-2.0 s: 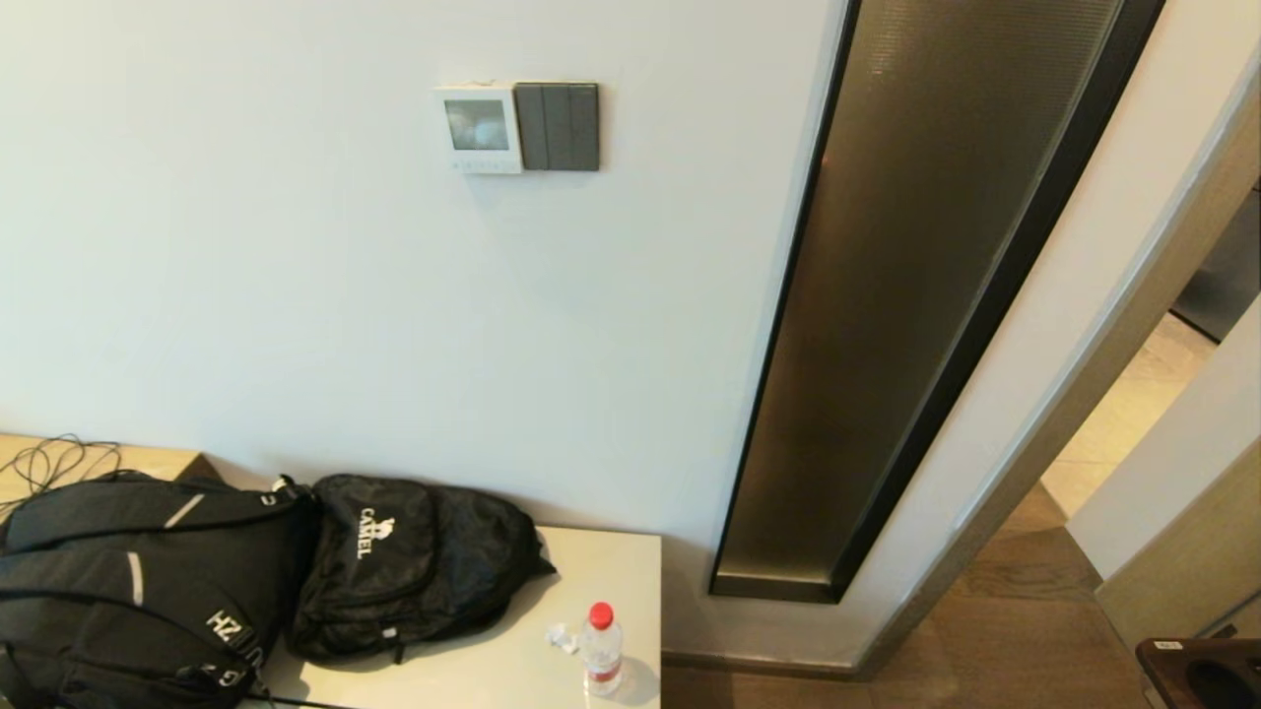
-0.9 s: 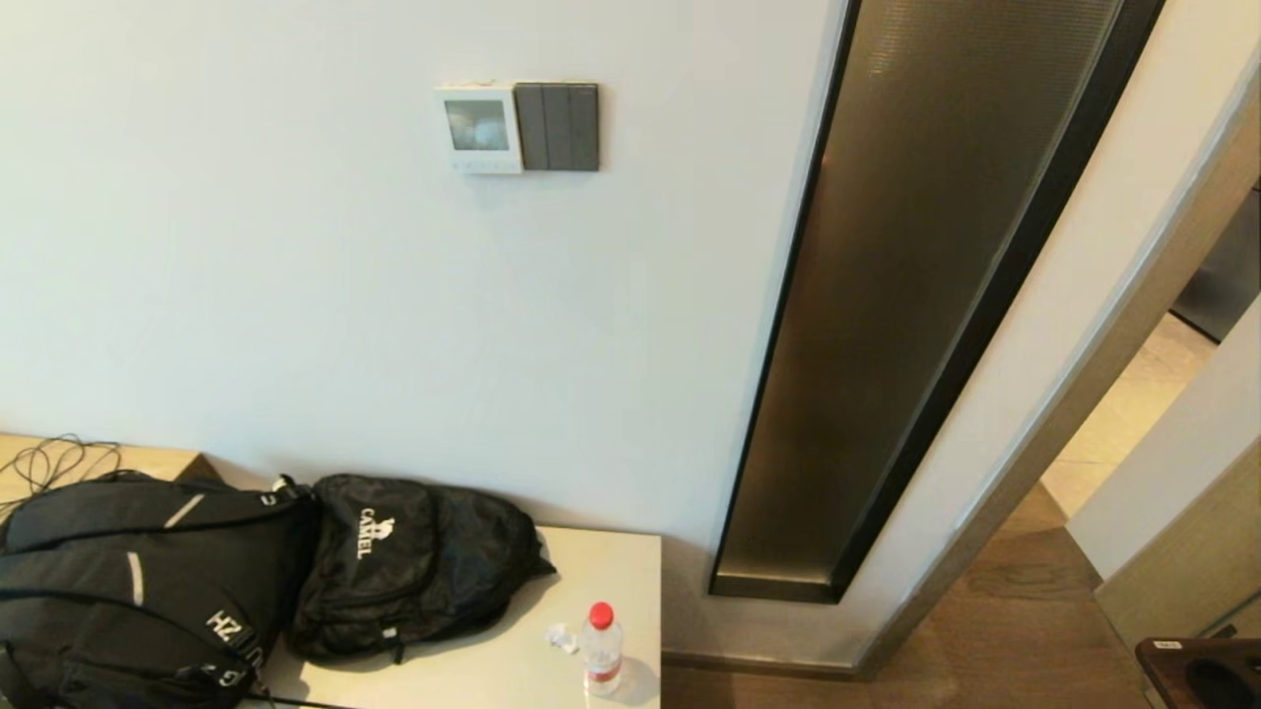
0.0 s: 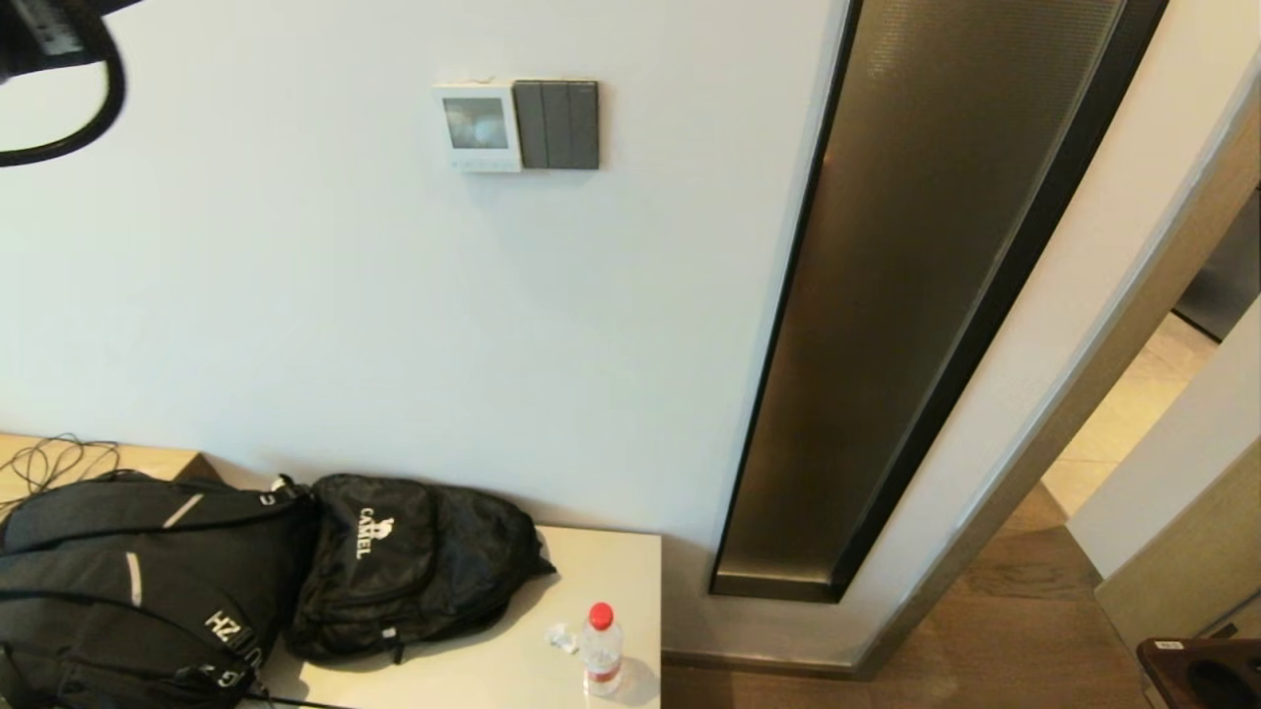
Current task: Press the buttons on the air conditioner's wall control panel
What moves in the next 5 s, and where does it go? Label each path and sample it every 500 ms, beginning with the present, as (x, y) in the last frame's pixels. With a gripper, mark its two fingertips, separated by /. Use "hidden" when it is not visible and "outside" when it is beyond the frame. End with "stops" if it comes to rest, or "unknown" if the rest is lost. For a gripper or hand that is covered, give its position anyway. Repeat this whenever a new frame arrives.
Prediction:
robot's left gripper: outside (434, 58)/(436, 58) (503, 145)/(505, 145) (510, 154)/(512, 154) (511, 162)/(513, 162) (500, 160)/(502, 160) (491, 164)/(492, 163) (484, 151)/(486, 151) (488, 153)/(490, 153) stops

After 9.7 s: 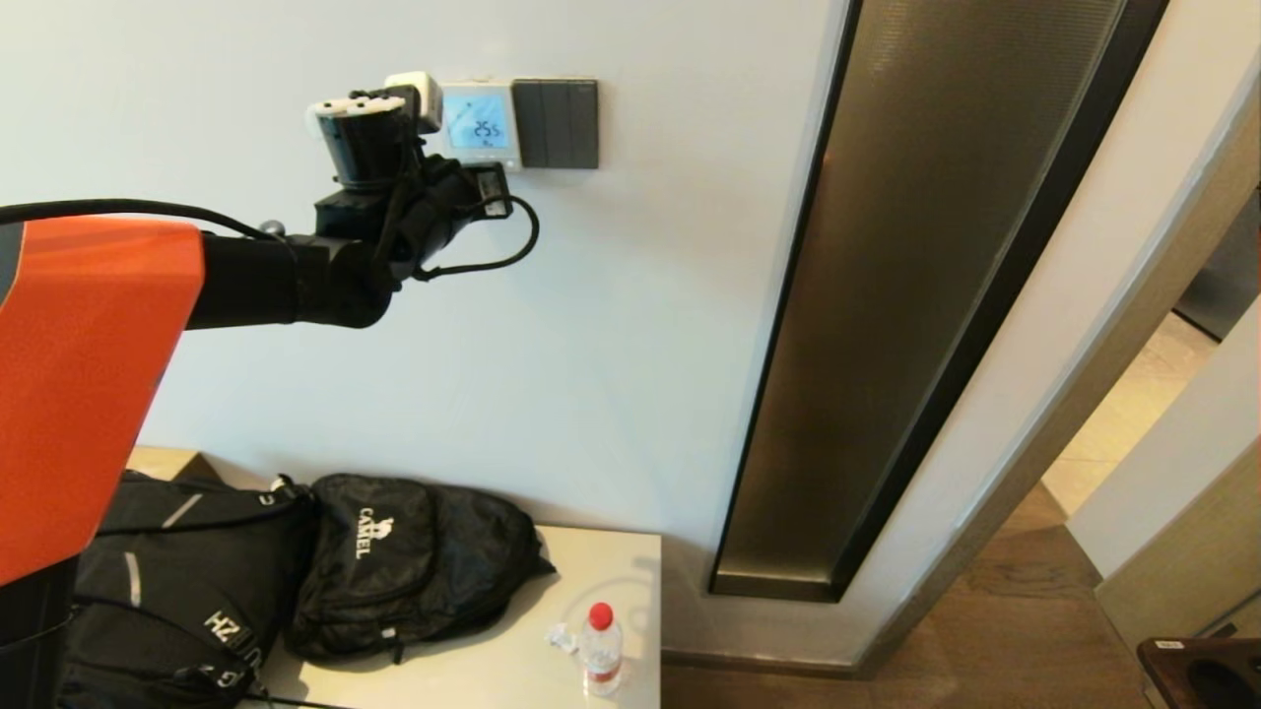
robot's left gripper: (488, 154)/(490, 154) (495, 162)/(496, 162) (486, 154)/(488, 154) (466, 157)/(468, 157) (331, 193)/(334, 193) outside outside outside outside outside outside

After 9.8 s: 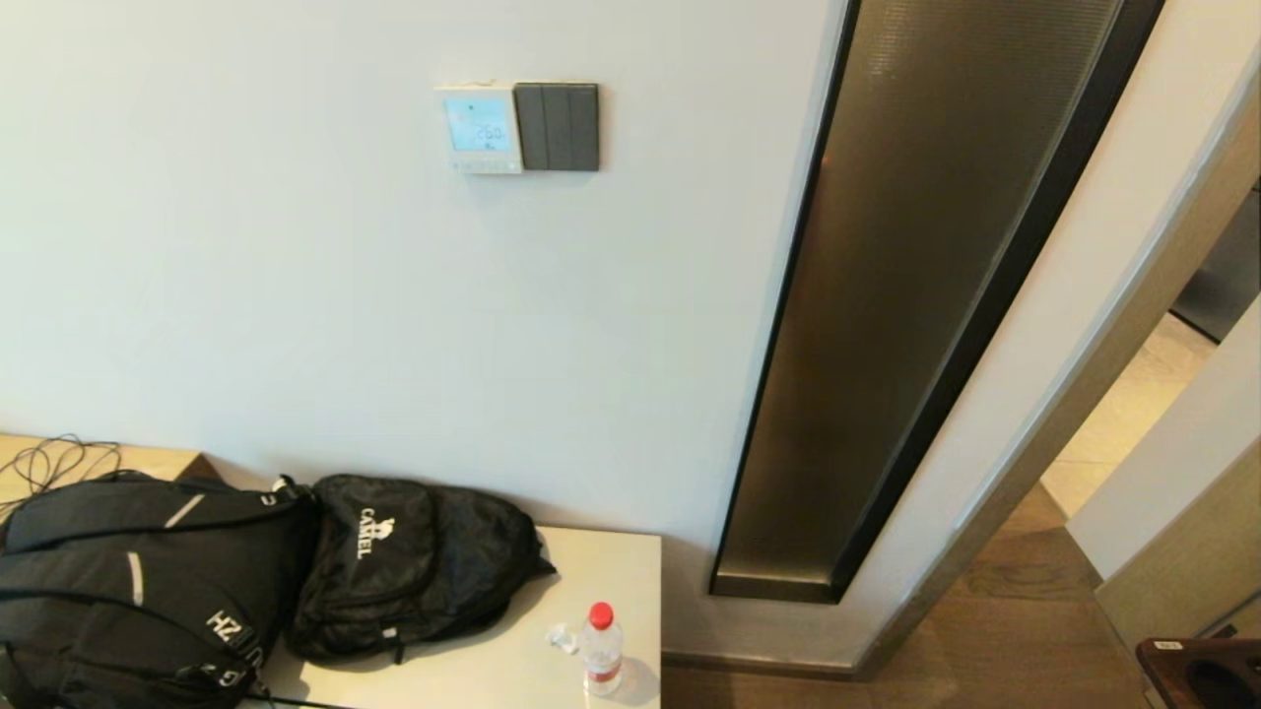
robot's left gripper: outside outside outside outside outside (115, 44)/(118, 43) (395, 63)/(398, 63) (524, 124)/(526, 124) (528, 158)/(529, 158) (493, 154)/(495, 154) (493, 151)/(494, 151)

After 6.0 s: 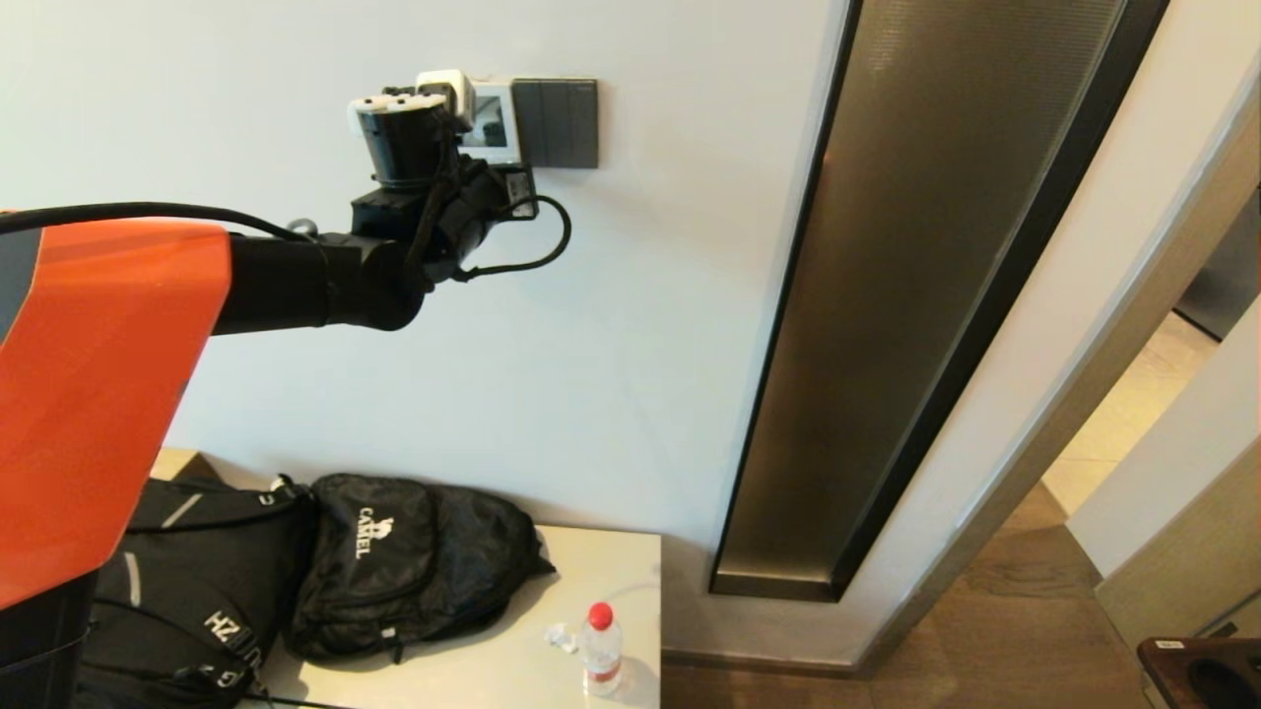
robot's left gripper: (504, 156)/(505, 156) (508, 159)/(509, 159) (516, 162)/(517, 162) (513, 162)/(514, 162) (507, 228)/(509, 228) (431, 297)/(433, 297) (223, 369)/(226, 369) outside outside outside outside

